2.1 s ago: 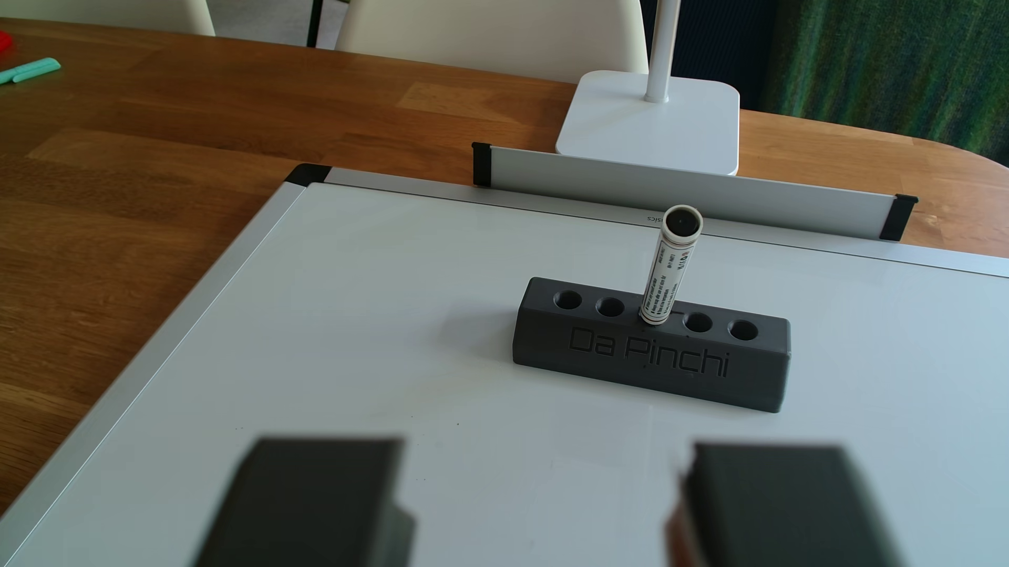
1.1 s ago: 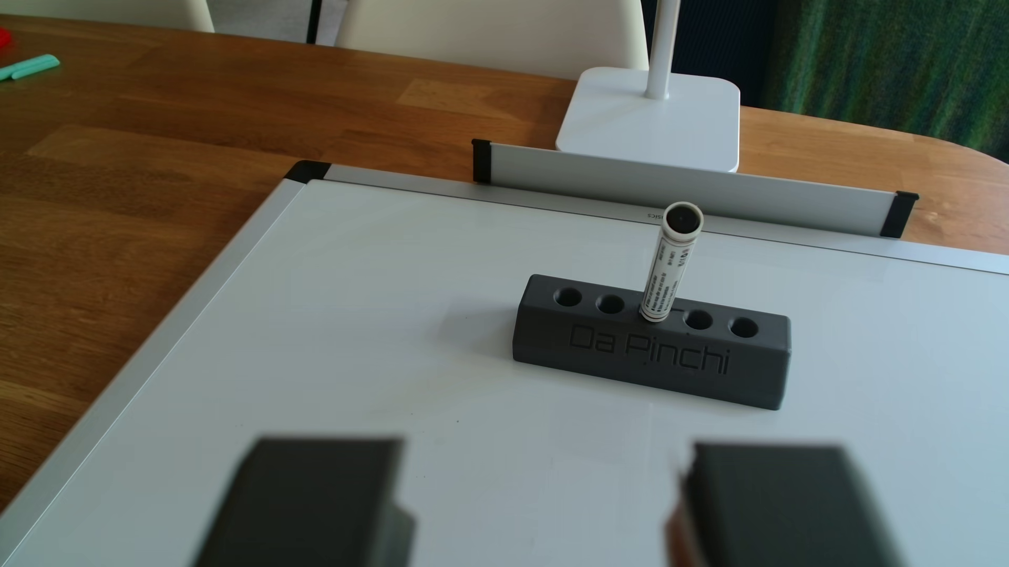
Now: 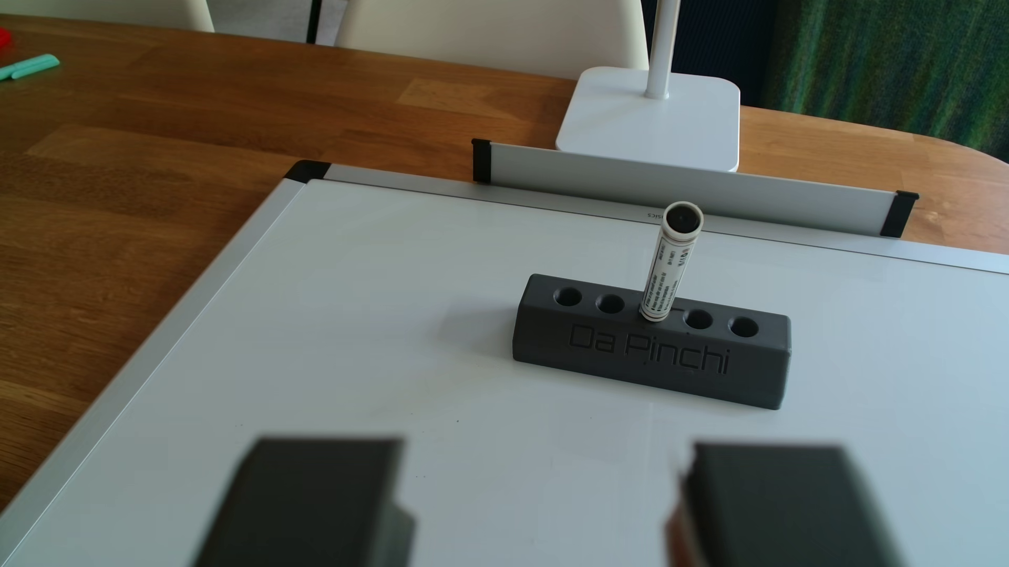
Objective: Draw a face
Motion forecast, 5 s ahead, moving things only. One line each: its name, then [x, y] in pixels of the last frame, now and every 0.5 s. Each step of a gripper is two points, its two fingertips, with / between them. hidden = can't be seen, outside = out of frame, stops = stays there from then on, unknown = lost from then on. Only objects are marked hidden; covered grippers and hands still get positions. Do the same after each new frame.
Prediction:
whiteboard marker: [668, 265] [668, 265] [654, 401] [592, 423] [561, 461] [603, 444] [571, 431] [519, 417] [490, 398] [494, 371] [495, 365]

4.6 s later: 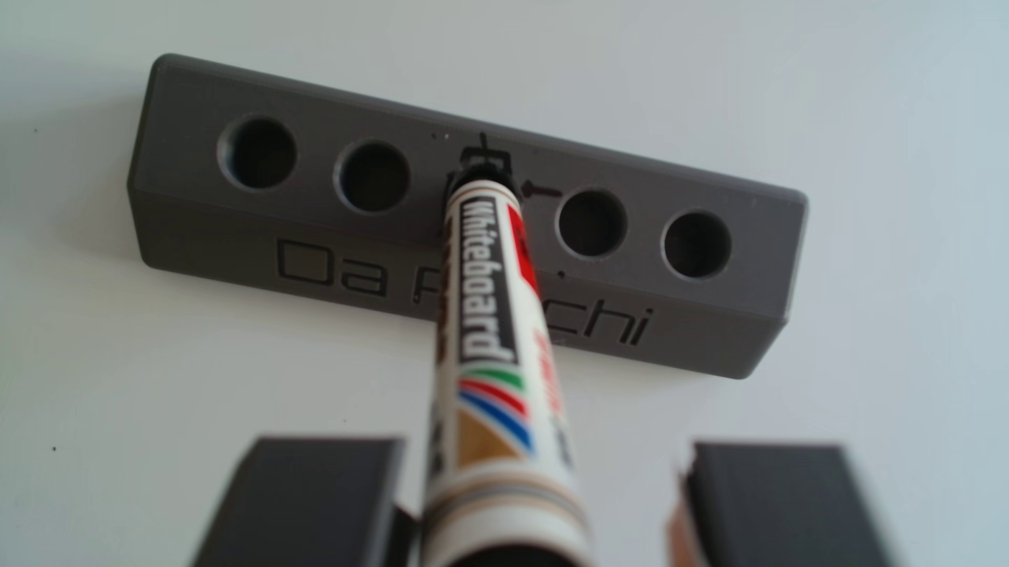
whiteboard marker: [495, 365] [495, 365] [515, 363] [524, 372] [535, 355] [536, 348] [535, 346] [533, 344] stops
gripper: [400, 444]/[694, 449] [400, 444]/[693, 448] [400, 444]/[692, 447] [400, 444]/[692, 447] [400, 444]/[692, 447] [416, 444]/[675, 446] [434, 444]/[653, 445] [453, 444]/[632, 444] [460, 444]/[631, 444] stops

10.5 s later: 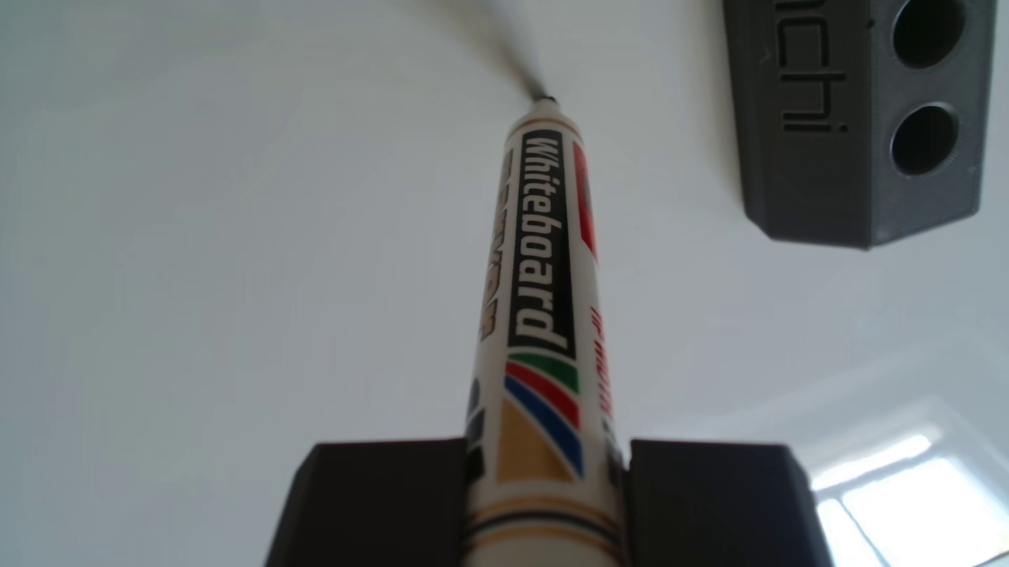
whiteboard marker: [542, 329] [554, 326] [547, 328] [542, 329] [541, 329] [541, 329] [541, 330] [541, 330] [542, 319] [551, 274] [553, 265]

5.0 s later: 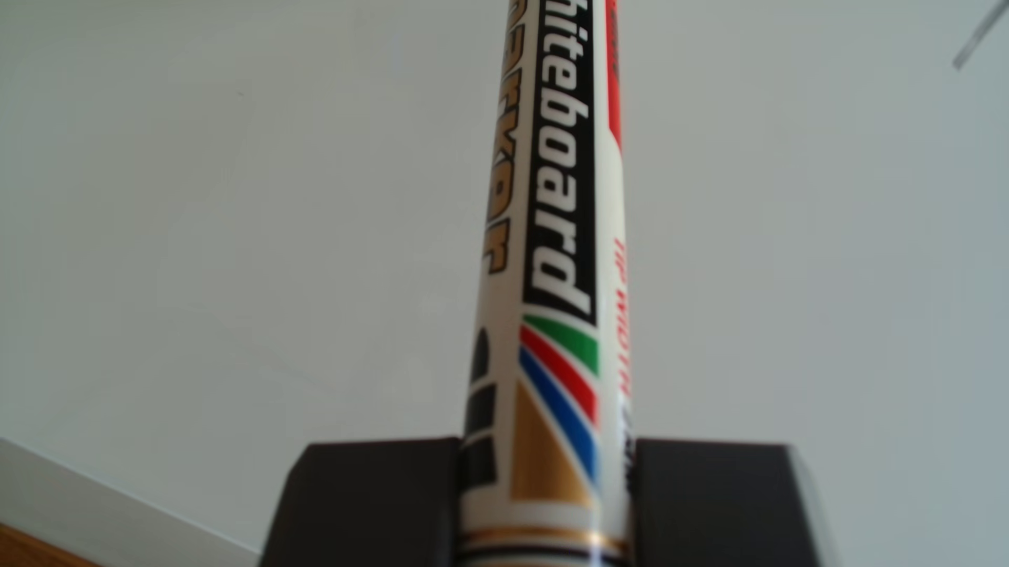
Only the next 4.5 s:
whiteboard marker: [553, 265] [550, 293] [548, 308] [546, 315] [545, 319] stops

